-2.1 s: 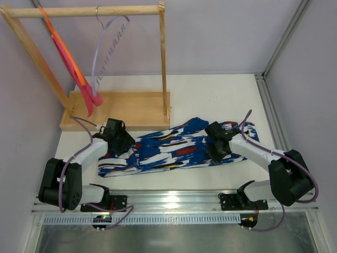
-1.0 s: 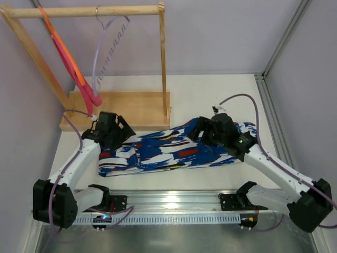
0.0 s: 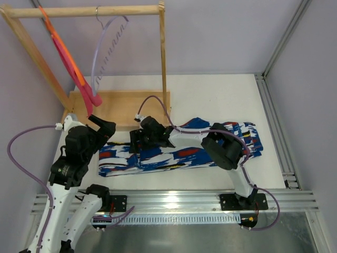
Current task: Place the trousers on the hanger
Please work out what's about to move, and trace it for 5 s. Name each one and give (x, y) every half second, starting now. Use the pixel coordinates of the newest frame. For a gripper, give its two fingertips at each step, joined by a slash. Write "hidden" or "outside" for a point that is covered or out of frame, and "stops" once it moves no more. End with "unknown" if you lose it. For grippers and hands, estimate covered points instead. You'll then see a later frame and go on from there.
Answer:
blue patterned trousers: (181, 149) (181, 149) (187, 145) (198, 146) (200, 146) (199, 146) (180, 151) (186, 150) (192, 149) (206, 151) (198, 152)
robot's left gripper: (102, 137)/(114, 123) (103, 137)/(115, 123) (113, 136)/(128, 125) (122, 144)/(136, 134) (131, 151)/(143, 143) (136, 151)/(143, 145) (113, 148)/(120, 143) (108, 147)/(121, 138) (122, 141)/(135, 133) (135, 148)/(147, 140) (150, 148)/(150, 148)
robot's right gripper: (130, 153)/(141, 149) (134, 152)/(135, 152) (177, 131)/(178, 131) (210, 133)/(216, 134) (206, 137)/(217, 140) (205, 142)/(211, 144) (183, 151)/(193, 152) (189, 151)/(189, 151) (216, 138)/(217, 139) (236, 146)/(236, 147) (227, 148)/(227, 149)

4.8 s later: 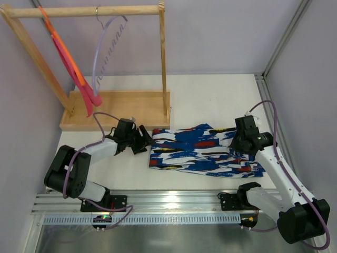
blue patterned trousers: (206, 152) (179, 154) (178, 153) (182, 152) (184, 154) (184, 155) (180, 156) (173, 157) stops
robot's left gripper: (147, 149)/(155, 144) (123, 146)/(123, 146) (111, 151)/(123, 141) (119, 149)/(131, 140) (125, 149)/(136, 140) (133, 151)/(144, 143) (138, 149)/(138, 148) (117, 158)/(126, 151) (129, 138)/(137, 131) (129, 148)/(138, 140) (123, 152)/(133, 144)
robot's right gripper: (233, 148)/(234, 148) (206, 151)/(207, 151) (204, 145)/(204, 145) (213, 140)/(214, 140) (230, 151)/(239, 155) (224, 142)/(235, 146) (217, 141)/(229, 145) (210, 142)/(221, 145) (216, 152)/(226, 156) (221, 161)/(222, 162) (223, 162)/(224, 162)

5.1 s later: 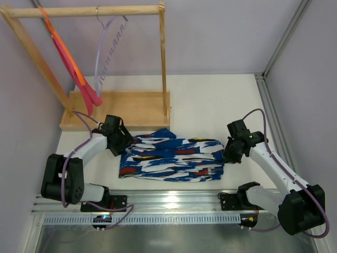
robot's left gripper: (123, 152)/(134, 143) (115, 145)/(128, 136) (128, 147)/(138, 140) (132, 152)/(135, 150) (132, 138)/(135, 135) (128, 139)/(131, 137) (125, 141)/(126, 141) (124, 147)/(125, 147) (121, 136)/(122, 136) (124, 136)/(124, 135) (130, 134)/(131, 133)
robot's right gripper: (224, 162)/(224, 162) (225, 163)/(227, 164) (218, 147)/(231, 152) (201, 144)/(210, 148) (182, 138)/(191, 139) (170, 143)/(179, 143) (134, 155)/(138, 154) (128, 170)/(131, 169) (128, 170)/(132, 169) (124, 179)/(126, 178) (147, 162)/(150, 161)

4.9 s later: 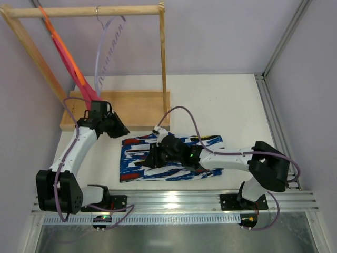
robot's left gripper: (128, 133)/(129, 132) (132, 147)/(132, 146) (126, 131)/(136, 126) (115, 89)/(131, 87) (97, 54)/(115, 51) (100, 61)/(114, 59) (92, 53)/(108, 52) (83, 50)/(100, 48) (100, 61)/(104, 61) (99, 56)/(100, 56) (91, 52)/(93, 51)
robot's right gripper: (144, 164)/(147, 163) (174, 163)/(177, 164) (174, 146)/(184, 146) (179, 139)/(196, 139) (181, 143)/(199, 141) (183, 145)/(201, 143) (181, 148)/(199, 146) (183, 149)/(200, 146) stops

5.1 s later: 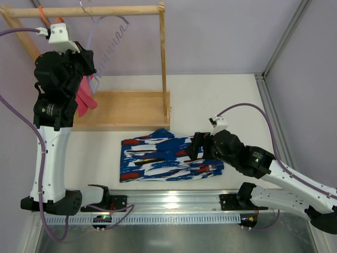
lilac hanger: (104, 48) (101, 51) (112, 93) (122, 111) (126, 114) (129, 116) (131, 113) (150, 120) (178, 143) (181, 146) (177, 147)
robot's left gripper: (90, 51)/(92, 51) (86, 54)/(88, 54) (96, 98)/(97, 98) (107, 117)/(108, 118) (109, 120)/(111, 120) (113, 120)/(114, 120) (113, 119)/(115, 120) (122, 122)/(127, 124) (130, 116)/(136, 116) (120, 144)/(130, 136) (111, 158)/(121, 147)
robot's right gripper: (186, 150)/(202, 148) (186, 150)/(202, 148) (152, 110)/(164, 112) (108, 108)/(117, 112) (114, 117)/(125, 121) (107, 96)/(120, 104) (111, 103)/(123, 109) (125, 113)/(125, 114) (169, 152)/(170, 152) (172, 157)/(172, 157) (168, 153)/(168, 153)

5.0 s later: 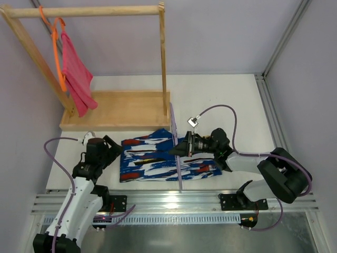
lilac hanger: (177, 147) (178, 148) (180, 151) (181, 152) (181, 152) (179, 152) stops
robot's left gripper: (111, 158)/(121, 148) (115, 162)/(125, 152) (117, 159)/(126, 150) (119, 158)/(127, 150) (118, 159)/(128, 150) (119, 159)/(129, 149) (122, 157)/(128, 151) (123, 156)/(128, 151) (122, 157)/(130, 149) (124, 154)/(125, 154) (148, 148)/(148, 148)

